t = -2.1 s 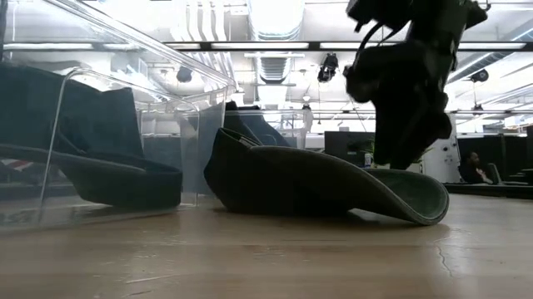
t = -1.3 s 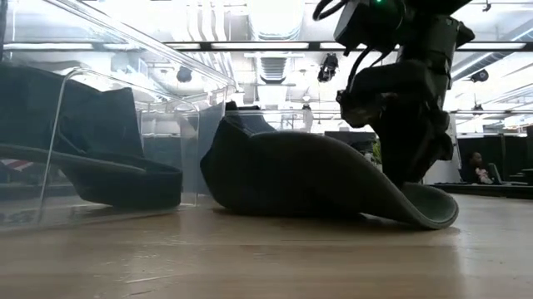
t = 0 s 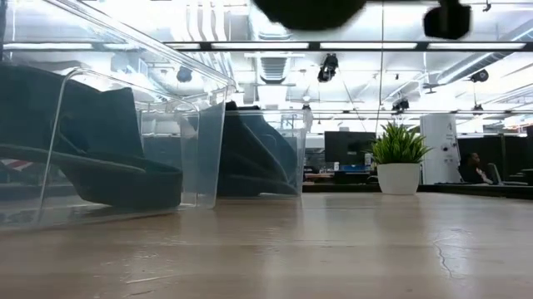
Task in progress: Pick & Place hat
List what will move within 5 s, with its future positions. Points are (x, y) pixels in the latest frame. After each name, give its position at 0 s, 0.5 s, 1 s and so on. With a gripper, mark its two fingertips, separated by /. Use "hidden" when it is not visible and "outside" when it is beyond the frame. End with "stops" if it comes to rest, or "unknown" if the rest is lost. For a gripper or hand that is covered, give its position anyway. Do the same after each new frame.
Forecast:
dark green baseball cap: (315, 4) hidden hidden hidden hidden hidden (188, 5) (133, 40) (113, 64) (94, 88) (85, 98)

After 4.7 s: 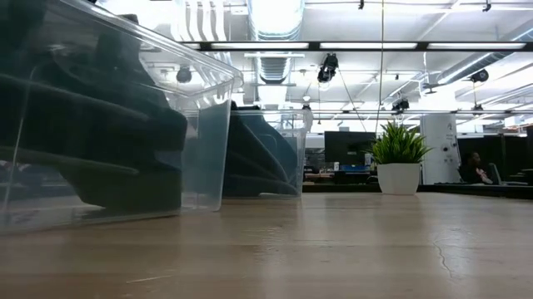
dark green baseball cap: (86, 98) (85, 99) (84, 99) (83, 100) (82, 100) (82, 99) (82, 98) (79, 103) (70, 113) (63, 116) (63, 111)
clear plastic bin holding green caps: (102, 125) (102, 123) (103, 122) (104, 120) (102, 120) (98, 120) (93, 120) (92, 120) (87, 120) (82, 121) (82, 121)
right gripper: (12, 75)/(23, 76) (20, 82)/(31, 83) (27, 89)/(38, 90) (35, 96)/(45, 97) (34, 96)/(44, 98) (34, 97)/(44, 99) (37, 98)/(47, 100) (53, 107)/(63, 109) (65, 123)/(77, 124) (65, 106)/(84, 106) (77, 43)/(105, 43)

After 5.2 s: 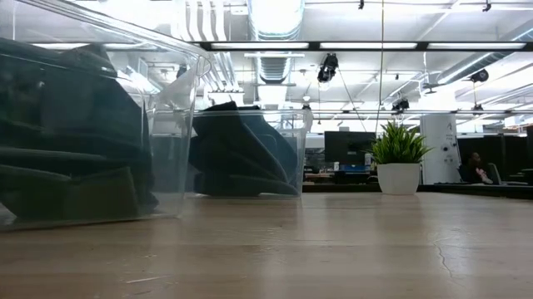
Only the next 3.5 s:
right gripper: outside outside outside outside outside (455, 31)/(475, 10) (454, 45)/(475, 25) (454, 59)/(476, 41)

